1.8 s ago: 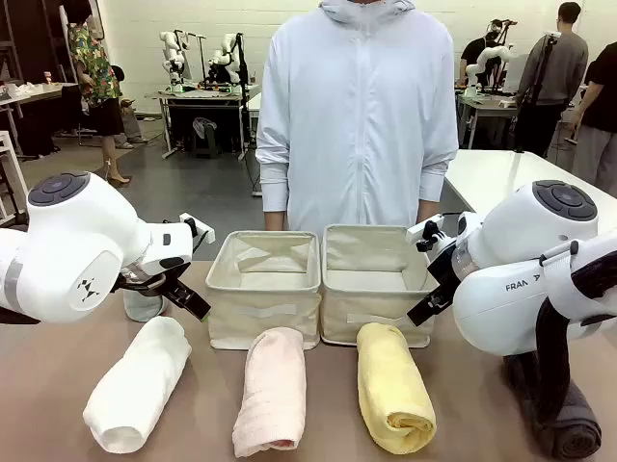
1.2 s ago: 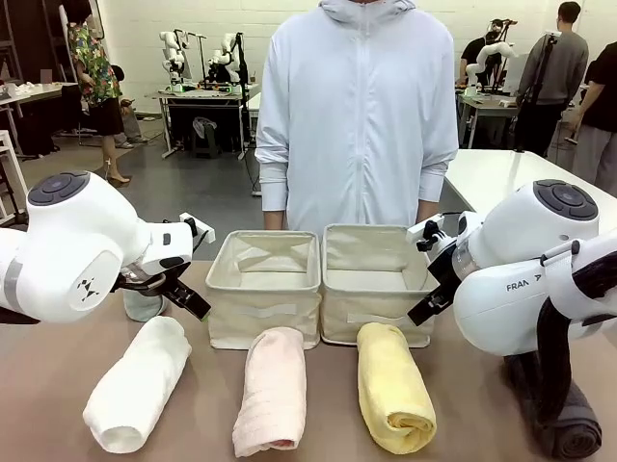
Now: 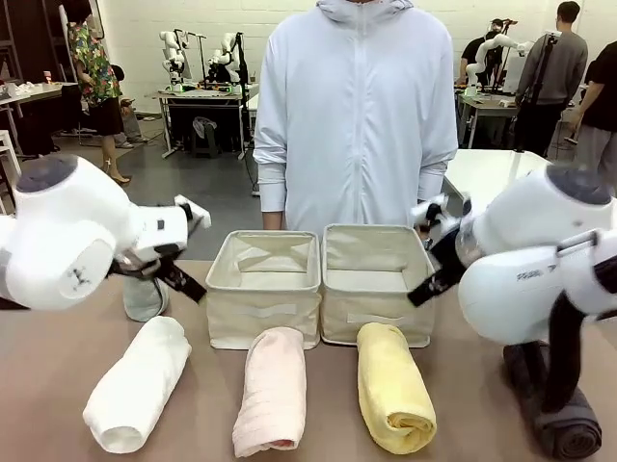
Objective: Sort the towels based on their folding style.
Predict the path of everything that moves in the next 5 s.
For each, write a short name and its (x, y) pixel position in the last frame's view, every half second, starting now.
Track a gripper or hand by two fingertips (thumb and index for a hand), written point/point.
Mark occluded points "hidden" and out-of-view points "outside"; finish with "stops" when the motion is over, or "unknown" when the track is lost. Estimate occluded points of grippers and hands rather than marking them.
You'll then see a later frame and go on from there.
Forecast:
white rolled towel: (138, 385) (138, 385) (138, 385) (138, 385) (138, 385) (138, 385) (138, 385) (138, 386) (133, 349) (216, 241) (348, 206)
hand on the left: outside outside outside outside outside outside (250, 255)/(226, 274) (174, 377)/(106, 395) (164, 355)/(95, 362) (223, 237)/(184, 256) (362, 202)/(349, 224)
robot's left gripper: (203, 306)/(173, 285) (145, 209)/(108, 184) (110, 165)/(70, 138) (114, 173)/(81, 148) (8, 161)/(37, 149) outside outside stops
robot's right gripper: (444, 288)/(411, 309) (517, 171)/(467, 191) (551, 126)/(492, 150) (534, 140)/(493, 157) (577, 133)/(599, 115) outside outside stops

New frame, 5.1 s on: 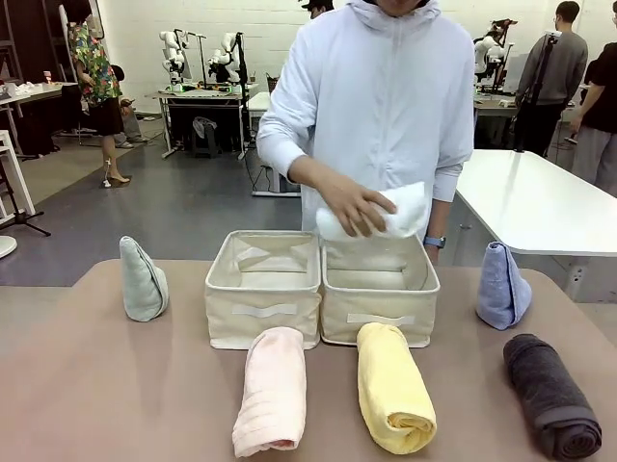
white rolled towel: (373, 213) (378, 246) (371, 267) stops
yellow rolled towel: (393, 388) (393, 388) (393, 388) (393, 388) (393, 388) (393, 388) (393, 388) (393, 388) (393, 388) (394, 388) (394, 365)
green triangle-folded towel: (143, 283) (143, 283) (143, 283) (143, 283) (143, 283) (143, 283) (143, 283) (144, 283) (138, 280) (127, 275) (115, 264)
hand on the left: (395, 211)/(384, 230) (399, 246)/(393, 262) (391, 278)/(379, 288) (310, 236)/(304, 252) outside outside outside (328, 227)/(321, 243) (350, 249)/(344, 268) (393, 308)/(373, 341) (421, 343)/(383, 388)
robot's left gripper: outside (101, 173)/(77, 166) (134, 218)/(90, 209) (142, 226)/(98, 219) (142, 234)/(99, 225) (155, 258)/(113, 251) (148, 267)/(123, 264) (149, 264)/(125, 261) (138, 263)/(131, 262) (105, 244)/(99, 242) (87, 251)/(82, 248)

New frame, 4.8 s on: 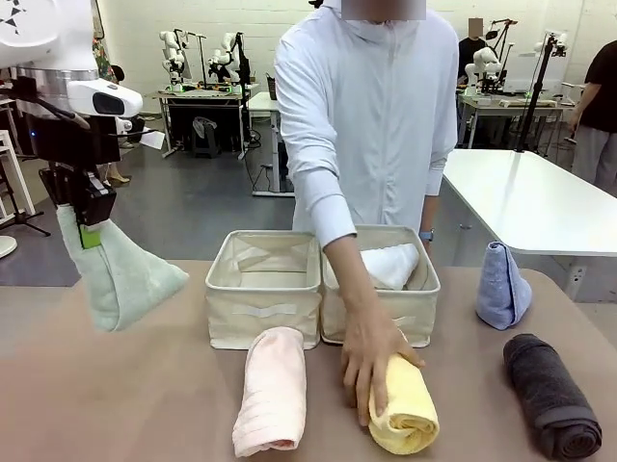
yellow rolled towel: (396, 389) (390, 330) (384, 270) (379, 241) (378, 256) (377, 271) (376, 280) stops
green triangle-folded towel: (120, 272) (108, 250) (96, 228) (101, 212) (133, 205) (165, 198) (190, 196) (206, 199) (222, 209) (233, 233) (243, 239)
hand on the left: (423, 365)/(381, 414) (417, 310)/(387, 348) (411, 256)/(393, 283) (405, 232)/(395, 251) (401, 255)/(388, 270) (396, 277)/(382, 289) (391, 280)/(377, 290) (385, 253)/(376, 265) (371, 227)/(366, 239) (344, 211)/(339, 219) outside
robot's left gripper: (93, 244)/(87, 241) (83, 256)/(77, 253) (87, 254)/(82, 251) (29, 151)/(22, 148) (18, 143)/(10, 139) (93, 151)/(94, 145) (165, 152)/(169, 147) (183, 156)/(187, 152) (187, 165)/(192, 160) (207, 195)/(211, 192) (221, 193)/(225, 190)

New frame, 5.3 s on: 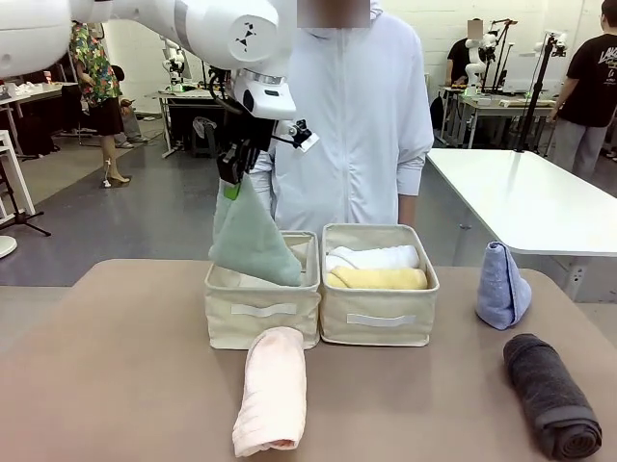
green triangle-folded towel: (252, 241) (260, 246) (260, 252) (260, 271) (260, 277) (259, 283) (257, 285) (256, 284) (251, 279) stops
hand on the right: outside outside outside outside outside outside (414, 219)/(419, 238) (450, 184)/(460, 200) (479, 276)/(518, 297) (504, 356)/(568, 387) (508, 375)/(576, 413)
robot's left gripper: (231, 197)/(235, 194) (243, 211)/(246, 208) (241, 210)/(244, 207) (245, 240)/(248, 237) (248, 245)/(251, 243) (247, 251)/(250, 248) (243, 259)/(250, 255) (240, 257)/(254, 249) (239, 246)/(260, 234) (211, 213)/(239, 194) (139, 257)/(168, 227)

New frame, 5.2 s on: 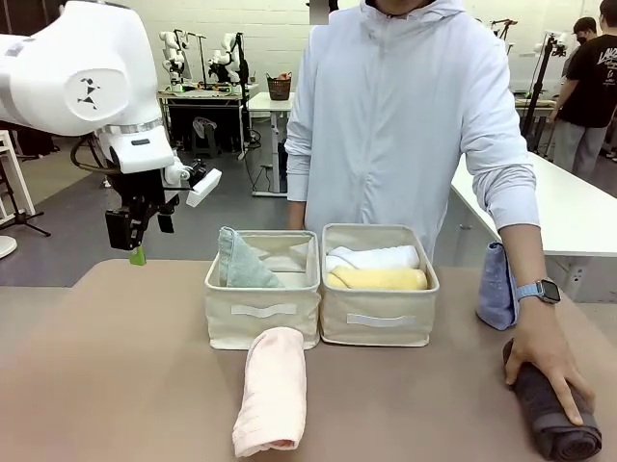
dark gray rolled towel: (551, 398) (548, 390) (542, 327) (467, 220) (405, 244) (376, 272) hidden hidden hidden hidden hidden
hand on the right: (509, 383)/(579, 424) (514, 375)/(583, 422) (503, 308)/(584, 340) (455, 194)/(492, 218) (395, 224)/(412, 248) (357, 265)/(373, 279) (359, 290)/(374, 301) (365, 255)/(371, 267) (364, 216)/(362, 227) outside outside
robot's left gripper: (140, 264)/(168, 236) (141, 253)/(170, 222) (107, 219)/(136, 183) (5, 231)/(39, 192) outside stops
robot's right gripper: outside outside outside outside outside (571, 172)/(572, 168) (499, 206)/(465, 211) (505, 223)/(466, 227) (504, 220)/(466, 224) (513, 236)/(467, 239) (516, 245)/(468, 243)

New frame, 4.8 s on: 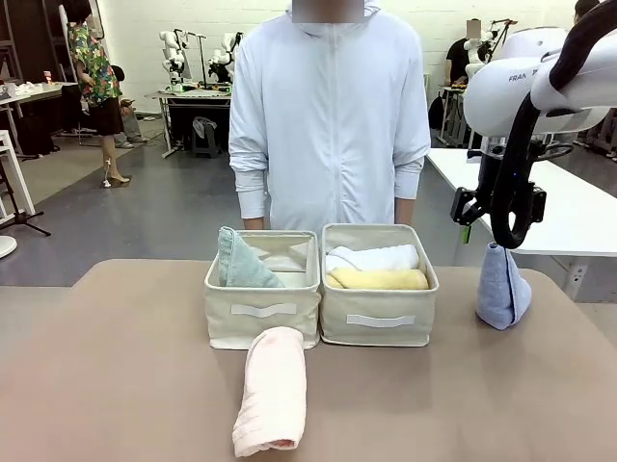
pink rolled towel: (273, 392) (273, 392) (273, 392) (273, 392) (273, 392) (273, 392) (273, 386) (273, 366) (314, 269) (343, 230) (361, 233)
blue triangle-folded towel: (502, 289) (502, 289) (502, 289) (502, 289) (502, 289) (500, 289) (500, 289) (499, 289) (481, 286) stops
hand on the left: outside outside outside outside (309, 268)/(291, 287) (315, 337)/(273, 358) (309, 374)/(245, 416) (300, 350)/(242, 387) (327, 241)/(297, 284) (350, 214)/(358, 244) (384, 222)/(392, 243)
robot's right gripper: (513, 243)/(465, 243) (515, 246)/(467, 243) (515, 246)/(467, 243) (514, 260)/(466, 256) (507, 265)/(467, 261) (501, 267)/(472, 265) (492, 268)/(483, 267) (491, 268)/(483, 268) (486, 263)/(484, 263) (491, 271)/(483, 270) (488, 266)/(480, 266)

